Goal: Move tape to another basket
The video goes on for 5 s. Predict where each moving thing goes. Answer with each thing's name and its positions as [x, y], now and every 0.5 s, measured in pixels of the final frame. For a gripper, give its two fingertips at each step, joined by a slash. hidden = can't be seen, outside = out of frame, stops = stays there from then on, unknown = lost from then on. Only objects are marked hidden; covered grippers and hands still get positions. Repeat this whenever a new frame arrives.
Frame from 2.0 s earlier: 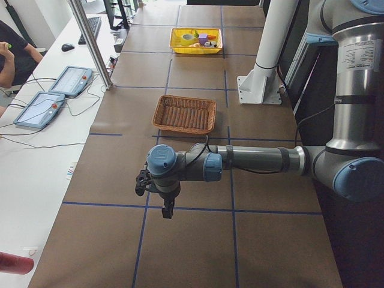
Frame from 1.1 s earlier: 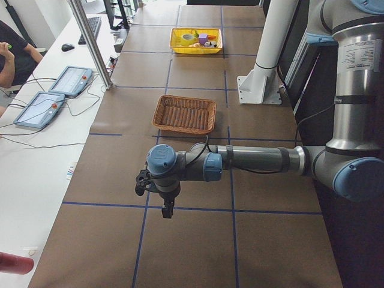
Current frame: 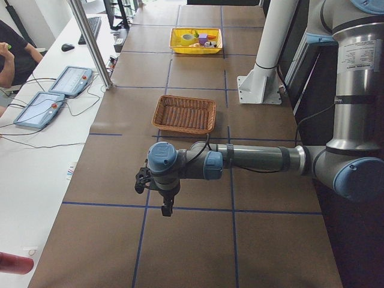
robot's left gripper: [170, 212]/[174, 190] [170, 211]/[174, 189] [170, 211]/[174, 189] [170, 211]/[174, 189] [170, 211]/[174, 190] [170, 211]/[174, 190] [171, 208]/[175, 186] [171, 207]/[175, 185] [171, 206]/[175, 184] [171, 203]/[175, 182] [167, 194]/[173, 173]
robot's right gripper: [189, 2]/outside [182, 4]/[182, 1] [181, 13]/[182, 10] [183, 28]/[183, 24] [185, 37]/[186, 32] [187, 38]/[187, 33] [188, 41]/[188, 36] [188, 41]/[188, 38] [188, 40]/[188, 39] [183, 33]/[183, 33] [180, 35]/[181, 34]

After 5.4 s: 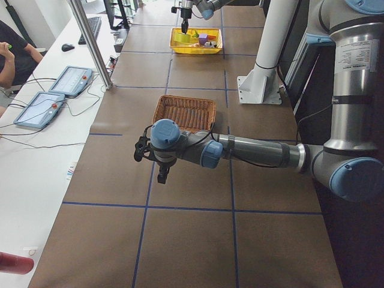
yellow tape roll: [182, 37] [188, 39] [192, 36] [196, 31] [207, 33] [213, 34] [216, 34] [218, 36] [219, 38] stops
robot's left gripper: [164, 179]/[170, 159] [170, 145]/[172, 127] [176, 102]/[174, 84] [191, 71]/[187, 55] [200, 57]/[193, 41] [209, 45]/[202, 31] [215, 42]/[207, 28] [217, 40]/[209, 26] [217, 37]/[210, 24] stops
robot's right gripper: [184, 41]/[184, 41] [191, 46]/[191, 47] [194, 41]/[194, 42] [197, 39]/[197, 40] [209, 42]/[209, 44] [214, 43]/[215, 46] [216, 44]/[217, 46] [219, 46]/[219, 48] [219, 48]/[220, 51] stops

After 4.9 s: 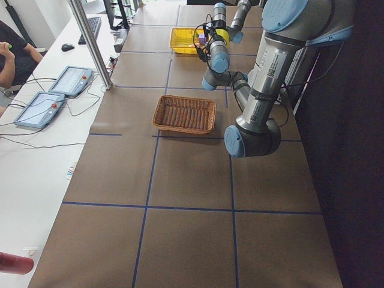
yellow tape roll: [220, 39] [219, 38] [219, 38] [219, 37] [209, 47] [197, 59] [186, 70] [181, 82] [179, 94] [182, 103] [186, 112]
robot's left gripper: [218, 37]/[211, 25] [217, 35]/[212, 27] [215, 32]/[213, 29] [215, 32]/[213, 29] [207, 33]/[205, 30] [191, 47]/[189, 44] [183, 64]/[181, 61] [180, 76]/[179, 72] [179, 90]/[179, 87] [184, 105]/[184, 102] [187, 111]/[187, 109]
robot's right gripper: [220, 49]/[220, 51] [220, 48]/[220, 51] [218, 46]/[219, 52] [217, 42]/[219, 53] [217, 41]/[219, 53] [209, 39]/[211, 51] [191, 33]/[192, 41] [183, 35]/[184, 37] [182, 32]/[182, 30] [182, 25]/[181, 20] [185, 17]/[184, 13]

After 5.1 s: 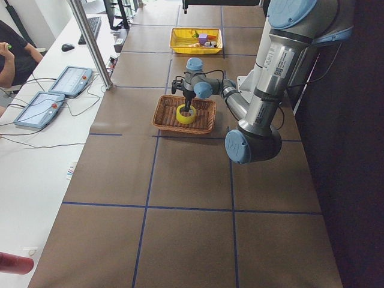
robot's left gripper: [187, 112]/[187, 109] [184, 113]/[186, 103] [181, 107]/[185, 96] [172, 124]/[178, 110] [170, 153]/[175, 137] [166, 189]/[173, 169] [169, 199]/[176, 179] [174, 214]/[179, 192] [173, 219]/[178, 197] stops
robot's right gripper: [186, 16]/[184, 12] [187, 13]/[185, 9] [188, 9]/[185, 5] [193, 6]/[191, 2] [193, 5]/[193, 1] [190, 4]/[190, 0] stops

